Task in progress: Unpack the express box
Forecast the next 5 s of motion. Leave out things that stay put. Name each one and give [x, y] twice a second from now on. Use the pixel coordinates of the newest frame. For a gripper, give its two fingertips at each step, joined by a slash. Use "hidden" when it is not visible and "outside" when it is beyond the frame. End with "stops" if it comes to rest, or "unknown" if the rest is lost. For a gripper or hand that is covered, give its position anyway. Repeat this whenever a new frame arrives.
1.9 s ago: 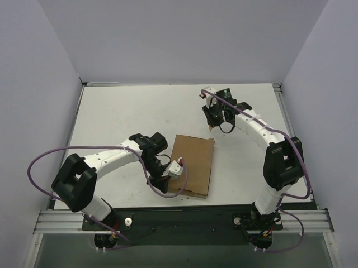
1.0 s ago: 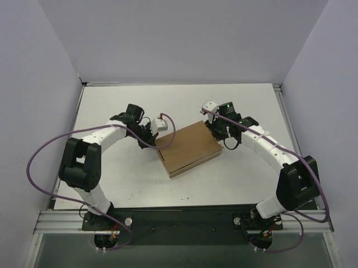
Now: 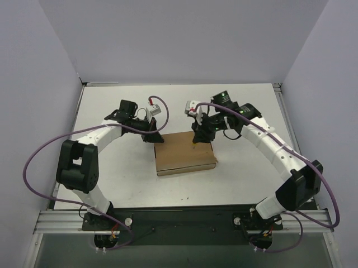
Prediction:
yellow utility knife: [197, 138] [179, 157] [178, 158] [178, 159] [179, 160] [182, 162] [187, 162] [193, 160] [202, 159] [205, 160] [202, 164]
robot's left gripper: [164, 141]/[164, 141] [165, 148]/[165, 148] [165, 148]/[165, 148] [165, 148]/[165, 148] [165, 148]/[165, 148] [165, 148]/[165, 148] [166, 148]/[166, 148] [166, 148]/[166, 148] [167, 148]/[167, 148] [167, 147]/[167, 147] [173, 147]/[173, 147]
robot's right gripper: [193, 140]/[193, 138] [174, 160]/[174, 158] [173, 161]/[173, 159] [173, 162]/[173, 160] [174, 163]/[175, 161] [177, 164]/[177, 162] [182, 163]/[182, 161] [188, 163]/[188, 161] [196, 161]/[196, 159] [200, 162]/[199, 160] [197, 167]/[197, 165]

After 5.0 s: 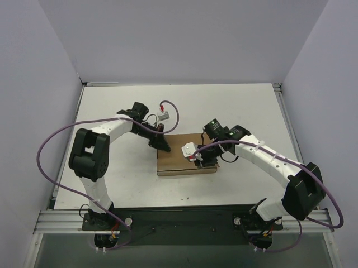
yellow utility knife: [202, 165] [199, 166] [203, 167] [208, 167] [214, 165] [216, 157] [224, 146] [233, 139] [228, 147] [220, 149] [228, 136]
robot's left gripper: [171, 151]/[171, 151] [168, 161]/[168, 161] [168, 161]/[168, 161] [168, 161]/[168, 161] [168, 161]/[168, 161] [168, 161]/[168, 161] [168, 136]/[170, 138] [141, 145]/[146, 147] [140, 153]/[143, 156] [148, 159]/[151, 161] [144, 154]/[150, 157]
robot's right gripper: [197, 168]/[196, 166] [195, 170]/[194, 168] [199, 169]/[198, 167] [204, 169]/[203, 167] [211, 170]/[211, 168] [213, 165]/[213, 163] [216, 140]/[217, 138] [231, 135]/[232, 134] [225, 145]/[226, 144] [217, 147]/[218, 147] [226, 133]/[228, 133]

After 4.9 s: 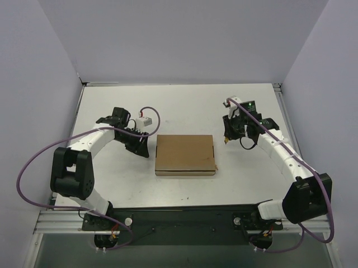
brown cardboard box: [185, 155] [185, 155] [192, 157] [182, 154] [178, 153] stops
yellow utility knife: [228, 137] [234, 132] [219, 136] [199, 125] [206, 117] [217, 136] [219, 142] [218, 144] [217, 142] stops
robot's left gripper: [144, 154]/[149, 157] [146, 157]/[152, 159] [159, 166]/[163, 168] [153, 171]/[155, 175] [148, 156]/[151, 161] [154, 147]/[158, 151] [153, 140]/[158, 142] [154, 140]/[158, 140] [157, 140]/[159, 140] [159, 140]/[161, 140] [159, 138]/[159, 138]
robot's right gripper: [225, 135]/[227, 134] [232, 130]/[234, 129] [216, 135]/[217, 134] [196, 125]/[198, 124] [202, 108]/[203, 108] [213, 137]/[215, 137] [217, 140]/[219, 139] [216, 141]/[217, 141] [215, 140]/[217, 139] stops

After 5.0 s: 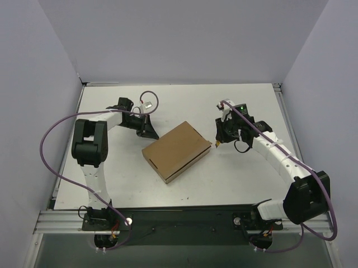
brown cardboard box: [177, 152] [176, 151] [172, 144] [160, 128] [164, 129] [164, 129] [166, 129] [167, 130] [168, 131] stops
yellow utility knife: [219, 141] [217, 136] [218, 136] [206, 133] [192, 124] [191, 106] [172, 120] [169, 127] [162, 133] [156, 140] [156, 143]
robot's left gripper: [159, 138]/[159, 138] [158, 138]/[158, 138] [155, 135]/[155, 135] [153, 140]/[153, 140] [153, 148]/[155, 147] [146, 111]/[148, 111] [159, 117]/[161, 116] [160, 119]/[161, 119] [163, 121]/[164, 121] stops
robot's right gripper: [217, 139]/[219, 138] [215, 134]/[217, 134] [216, 133]/[218, 133] [205, 131]/[207, 130] [193, 124]/[195, 123] [191, 103]/[192, 102] [168, 120]/[168, 118] [163, 128]/[164, 126] [148, 150]/[148, 147] [147, 144]/[148, 141] [149, 142]/[149, 140]

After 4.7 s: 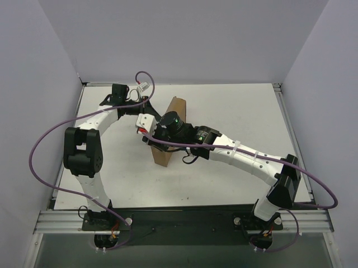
brown cardboard box: [169, 131] [170, 131] [171, 131] [172, 131] [172, 131] [173, 131] [173, 131] [172, 133] [170, 136] [171, 138] [171, 144]
yellow utility knife: [153, 142] [157, 143] [162, 143] [169, 142] [177, 130] [202, 85] [198, 85] [189, 109] [203, 120] [216, 114] [210, 105]
robot's left gripper: [163, 121]/[164, 121] [163, 121]/[164, 121] [165, 122]/[166, 121] [165, 122]/[166, 121] [164, 121]/[165, 121] [160, 115]/[162, 114] [156, 154]/[156, 154] [149, 152]/[149, 152] [143, 123]/[148, 124] [171, 108]/[181, 108] [184, 121]/[188, 122]
robot's right gripper: [148, 143]/[148, 140] [150, 142]/[150, 140] [158, 140]/[158, 138] [165, 144]/[166, 142] [171, 140]/[171, 138] [200, 81]/[202, 80] [195, 83]/[197, 82] [184, 109]/[185, 108] [194, 126]/[195, 124] [216, 109]/[217, 109] [210, 103]/[212, 102]

